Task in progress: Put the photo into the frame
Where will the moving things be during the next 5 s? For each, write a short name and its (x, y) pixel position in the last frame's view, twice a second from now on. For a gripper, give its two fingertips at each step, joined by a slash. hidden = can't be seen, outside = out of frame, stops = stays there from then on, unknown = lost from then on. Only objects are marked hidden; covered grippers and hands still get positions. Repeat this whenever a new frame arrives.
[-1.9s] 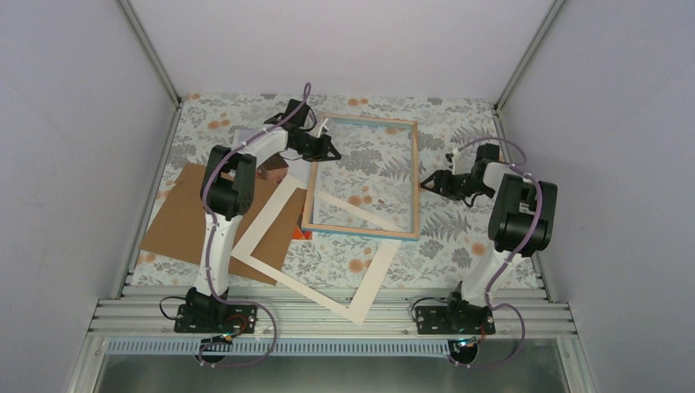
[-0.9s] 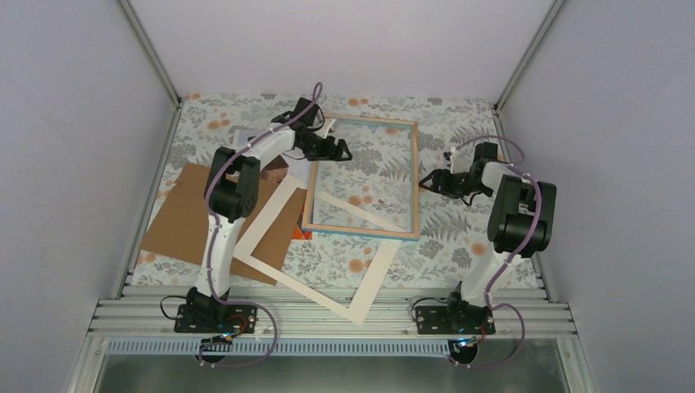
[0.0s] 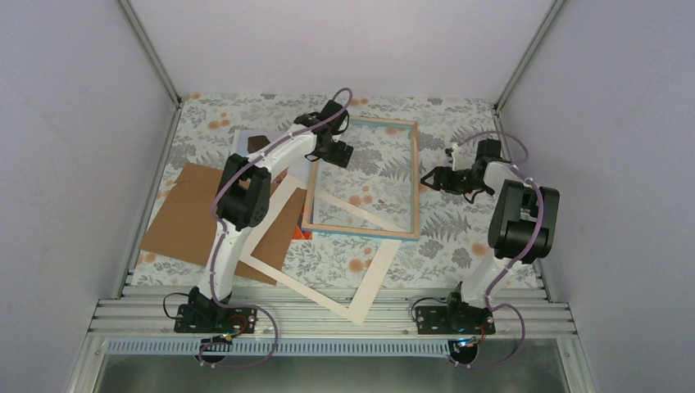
wooden picture frame: (364, 175) (364, 175) (364, 175) (364, 175) (364, 175) (364, 175) (364, 175) (364, 175) (376, 178) (382, 180) (382, 180)
robot's left gripper: (318, 151)/(346, 161) (312, 146)/(340, 156) (293, 138)/(322, 148) (299, 149)/(326, 159) (296, 149)/(324, 158) (298, 155)/(315, 158) (304, 157)/(319, 159) (306, 158)/(320, 160) (320, 160)/(333, 161) (326, 153)/(347, 154) (273, 141)/(299, 151)
robot's right gripper: (421, 181)/(434, 184) (421, 183)/(434, 185) (421, 181)/(434, 183) (420, 181)/(433, 183) (410, 179)/(423, 178) (401, 165)/(415, 162) (416, 130)/(432, 127) (382, 138)/(395, 133) (407, 149)/(418, 147) (419, 152)/(429, 150) (417, 133)/(433, 129)

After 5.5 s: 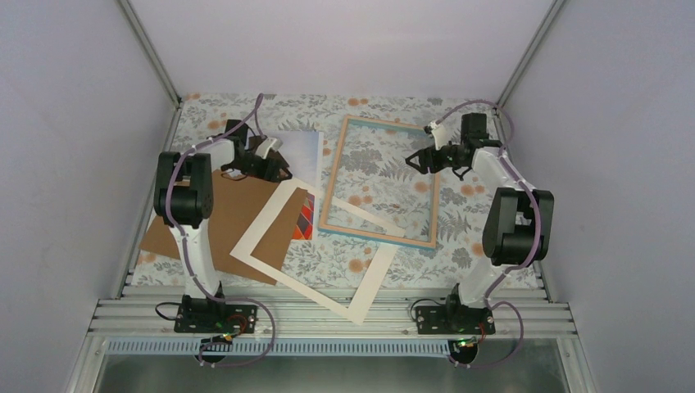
wooden picture frame: (382, 180) (382, 180) (379, 176) (376, 172) stops
cream mat border: (319, 244) (319, 244) (313, 225) (299, 207) (277, 189) (257, 161) (237, 111) (278, 99) (339, 138) (357, 153) (361, 158)
robot's left gripper: (280, 174)/(291, 177) (288, 177)/(293, 177) (292, 163)/(292, 163) (274, 139)/(274, 139) (251, 117)/(251, 117) (229, 80)/(230, 81) (204, 34)/(205, 34) (298, 24)/(299, 25) (391, 154)/(391, 154) (397, 188)/(397, 189) (402, 205)/(401, 205)
robot's right gripper: (407, 161)/(420, 155) (407, 164)/(420, 158) (417, 170)/(431, 166) (425, 174)/(438, 171) (432, 176)/(445, 173) (436, 178)/(450, 176) (435, 178)/(449, 175) (437, 161)/(452, 161) (455, 158)/(469, 162) (455, 159)/(468, 164) (453, 164)/(466, 169)

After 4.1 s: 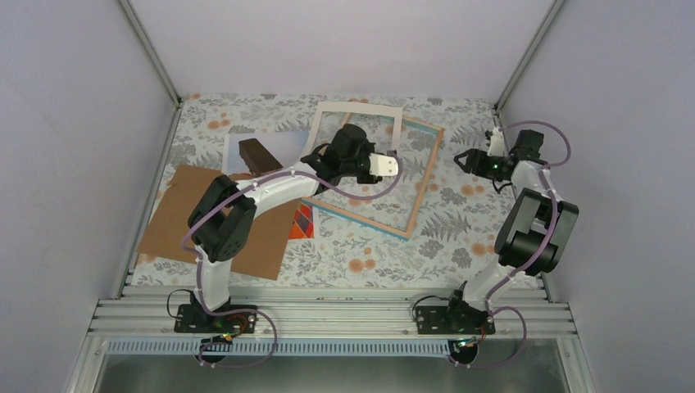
cream mat border: (354, 150) (358, 154) (362, 159) (361, 160) (368, 164) (376, 168) stops
robot's left gripper: (393, 162)/(393, 163) (399, 191)/(399, 192) (400, 207)/(399, 207) (397, 191)/(397, 192) (404, 200)/(404, 201) (413, 197)/(413, 198) (415, 201)/(414, 202) (412, 192)/(405, 218) (344, 136)/(351, 150) (321, 159)/(326, 163) (344, 186)/(347, 188)
robot's right gripper: (456, 158)/(469, 163) (455, 160)/(468, 164) (453, 165)/(466, 169) (451, 167)/(463, 171) (448, 174)/(461, 178) (448, 173)/(461, 177) (448, 173)/(461, 177) (449, 173)/(462, 178) (443, 178)/(456, 182) (435, 179)/(447, 183) (439, 179)/(450, 185)

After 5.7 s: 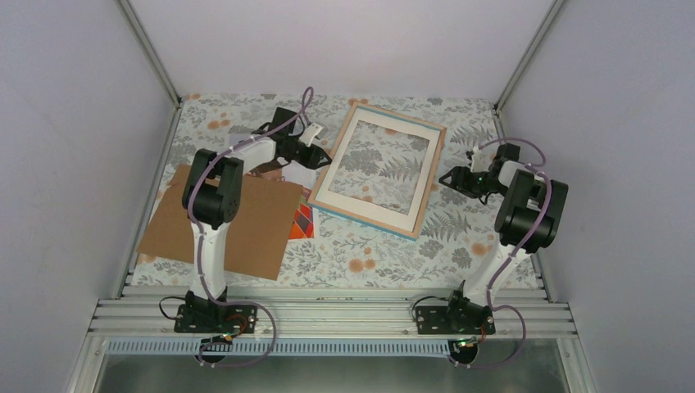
wooden picture frame: (379, 169) (379, 169) (387, 171) (396, 173) (404, 175) stops
cream mat border: (379, 169) (379, 169) (387, 171) (396, 173) (404, 175) stops
hot-air balloon photo: (270, 186) (270, 186) (270, 186) (270, 186) (270, 186) (270, 186) (270, 186) (270, 186) (274, 164) (300, 133) (333, 133)
robot's left gripper: (324, 158)/(331, 162) (350, 178)/(356, 183) (322, 159)/(333, 165) (347, 175)/(357, 182) (243, 131)/(261, 133) (211, 142)/(228, 139) (221, 132)/(233, 131) (234, 146)/(240, 144) (245, 137)/(245, 137) (268, 93)/(269, 94) (315, 102)/(315, 102)
robot's right gripper: (440, 180)/(452, 186) (441, 167)/(454, 170) (432, 163)/(446, 165) (415, 158)/(429, 157) (352, 158)/(367, 152) (308, 169)/(320, 164) (295, 177)/(305, 172) (296, 176)/(305, 171) (297, 172)/(310, 164) (358, 118)/(378, 97) (355, 119)/(371, 77)

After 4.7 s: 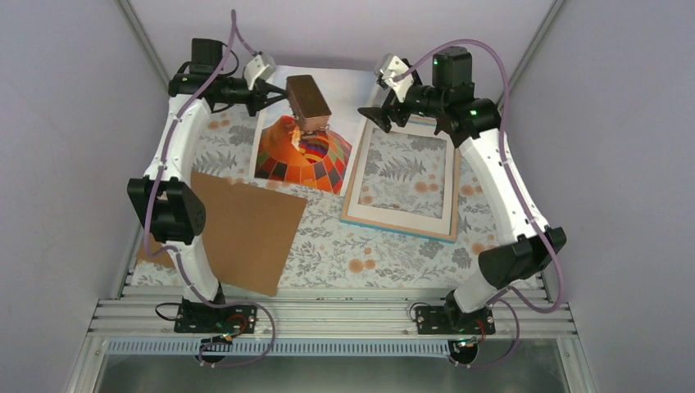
hot-air balloon photo: (314, 130) (345, 134) (366, 135) (395, 123) (423, 113) (415, 156) (410, 170) (408, 162) stops
robot's left gripper: (287, 94)/(288, 94) (327, 115)/(327, 115) (342, 121)/(342, 122) (333, 85)/(346, 116) (299, 69)/(322, 92) (297, 75)/(319, 96) (297, 78)/(319, 98) (300, 81)/(321, 101) stops
robot's right gripper: (359, 111)/(378, 75) (366, 123)/(377, 93) (379, 121)/(380, 120) (406, 99)/(406, 98) (432, 85)/(432, 84) (408, 188)/(408, 187) (399, 203)/(400, 202) (395, 193)/(396, 192) (393, 203)/(393, 202) stops

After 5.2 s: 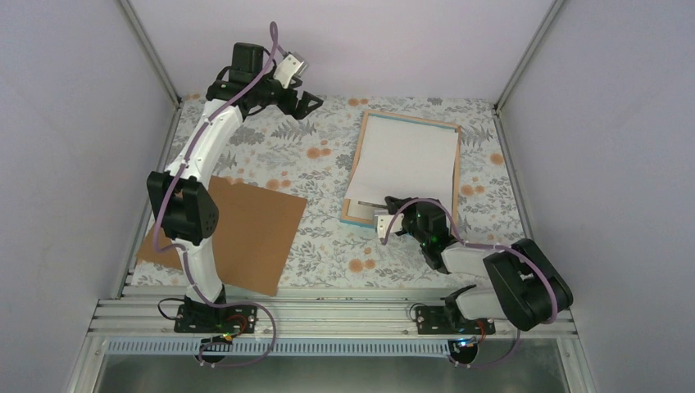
brown backing board: (226, 230) (226, 230) (226, 230) (226, 230) (226, 230) (226, 230) (226, 230) (236, 210) (248, 195) (255, 185) (255, 185)
robot's left gripper: (301, 84)/(321, 103) (300, 84)/(321, 103) (300, 85)/(321, 104) (299, 85)/(319, 104) (296, 84)/(317, 103) (274, 113)/(294, 131) (241, 203)/(253, 231) (244, 203)/(255, 228) (243, 163)/(262, 184) (185, 164)/(213, 166) (180, 173)/(207, 171)
robot's right gripper: (387, 199)/(387, 199) (388, 203)/(388, 202) (388, 201)/(388, 200) (389, 208)/(388, 189) (391, 216)/(384, 185) (384, 204)/(385, 168) (369, 169)/(385, 138) (361, 170)/(376, 147) (354, 161)/(370, 146) (311, 165)/(331, 170) (302, 173)/(325, 181)

